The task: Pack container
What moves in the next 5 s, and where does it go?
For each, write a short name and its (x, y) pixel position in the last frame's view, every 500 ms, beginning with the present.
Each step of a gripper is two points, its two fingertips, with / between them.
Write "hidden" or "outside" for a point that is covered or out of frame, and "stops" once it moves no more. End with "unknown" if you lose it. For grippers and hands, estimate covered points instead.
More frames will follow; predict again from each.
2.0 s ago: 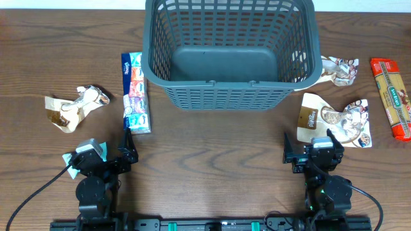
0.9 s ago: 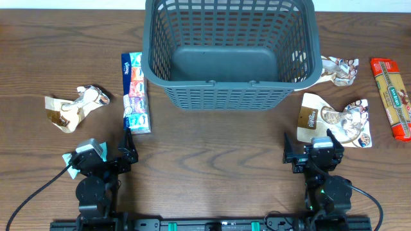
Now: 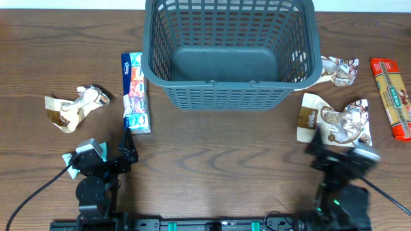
cream and brown snack pouch: (334, 122) (334, 122) (334, 122) (334, 122) (334, 122) (334, 122) (334, 122) (336, 123) (339, 124) (375, 73) (372, 39)
robot's right gripper: (327, 125)/(362, 139) (383, 152)/outside (388, 145)/outside (373, 82)/(388, 120) (364, 93)/(368, 125) (351, 98)/(358, 127) (336, 107)/(345, 133) (331, 113)/(338, 135) (336, 125)/(336, 126) (397, 46)/(398, 47) outside

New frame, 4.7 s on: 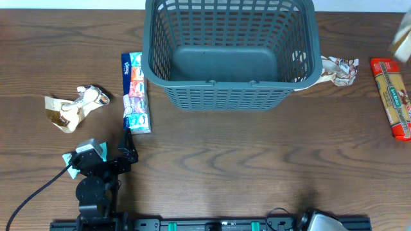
cream and brown snack pouch: (407, 36) (349, 41) (291, 46) (244, 52) (243, 63) stops
robot's right gripper: outside outside (246, 34)/(247, 34) (241, 57)/(242, 57) (242, 66)/(248, 65) (238, 65)/(254, 63) outside outside (358, 6)/(365, 40) (332, 48)/(339, 75) (333, 59)/(341, 84)

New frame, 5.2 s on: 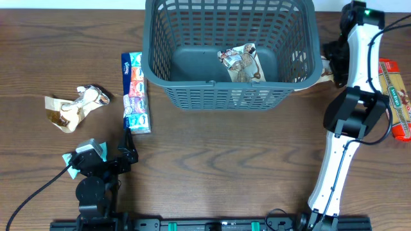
crumpled cream and brown snack pouch: (326, 71) (325, 73) (324, 71) (323, 70) (361, 16) (295, 10) (260, 34) (253, 46) (251, 55) (249, 62) (253, 63)
robot's right gripper: (330, 63)/(338, 87) (327, 65)/(335, 87) (325, 72)/(330, 84) (326, 74)/(326, 75) outside outside (256, 24)/(256, 24) (250, 61)/(251, 61) (249, 73)/(250, 73) (240, 71)/(258, 69) (236, 21)/(268, 18)

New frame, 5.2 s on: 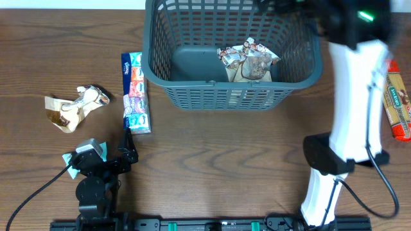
red-ended spaghetti packet: (392, 99) (392, 99) (392, 99) (392, 99) (392, 99) (392, 99) (392, 99) (393, 99) (394, 91) (394, 82) (399, 41)
robot's right gripper: outside outside (384, 16)/outside (408, 61)/outside (401, 95)/outside (399, 96)/outside (386, 103)/outside (382, 106)/(410, 107) (390, 108)/(395, 108) (395, 100)/(396, 100) outside

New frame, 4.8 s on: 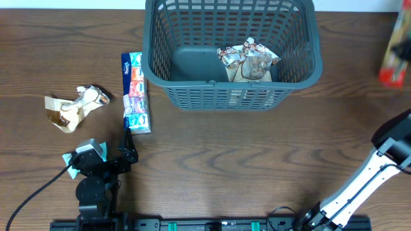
red-ended spaghetti packet: (399, 41) hidden (260, 6) (250, 38) (249, 57) (237, 70) (223, 74) stops
robot's left gripper: (93, 140)/(124, 132) (93, 140)/(124, 132) (93, 140)/(124, 132) (93, 140)/(124, 132) (93, 140)/(124, 132) (93, 140)/(124, 132) (93, 140)/(124, 132) (93, 140)/(124, 132) (93, 140)/(124, 132) (100, 137)/(131, 132) (82, 118)/(123, 122)
robot's right gripper: (400, 43)/(401, 44) outside outside (249, 48)/(250, 47) (255, 69)/(255, 68) (244, 76)/(261, 56) outside outside outside stops

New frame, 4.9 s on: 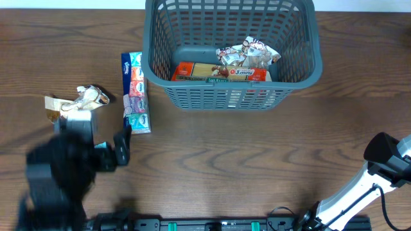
colourful tissue multipack: (136, 93) (136, 93) (136, 93) (136, 93) (136, 93) (136, 93) (136, 93) (135, 92) (130, 88) (138, 56) (156, 5)
robot's left gripper: (81, 125)/(123, 127) (97, 97)/(132, 101) (102, 86)/(135, 88) (105, 83)/(136, 82) (112, 90)/(142, 89) (122, 98)/(149, 98) (123, 97)/(150, 97) (128, 97)/(145, 97) (133, 94)/(137, 94) (73, 44)/(78, 42) outside

